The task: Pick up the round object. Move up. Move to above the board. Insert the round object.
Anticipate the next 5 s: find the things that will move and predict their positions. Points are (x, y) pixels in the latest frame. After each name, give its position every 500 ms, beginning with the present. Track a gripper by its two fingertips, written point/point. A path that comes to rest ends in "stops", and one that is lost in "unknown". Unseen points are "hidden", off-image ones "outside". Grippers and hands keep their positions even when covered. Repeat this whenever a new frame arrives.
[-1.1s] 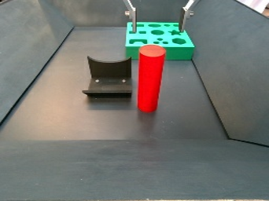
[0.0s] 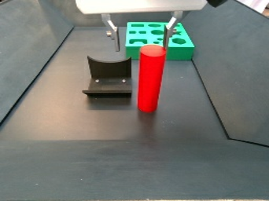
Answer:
red cylinder: (150, 79) (151, 79) (148, 79) (148, 79) (148, 79) (149, 78) (150, 77) (149, 70) (153, 52) (163, 35) (169, 18)
gripper: (121, 49)/(162, 48) (126, 40)/(169, 39) (130, 46)/(172, 44) (130, 63)/(169, 61) (130, 70)/(168, 68) (140, 70)/(157, 69) (142, 70)/(159, 69) (140, 62)/(157, 61) (143, 44)/(162, 43) (156, 13)/(178, 13) outside

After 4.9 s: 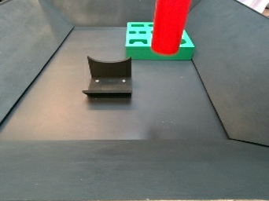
red cylinder: (170, 20) (167, 11) (161, 6) (156, 0) hidden (154, 3) (160, 7) (161, 10) (161, 13) (160, 14) (159, 16)
gripper: outside outside outside outside outside outside outside outside outside (156, 1)/(167, 1) (153, 8)/(163, 8)

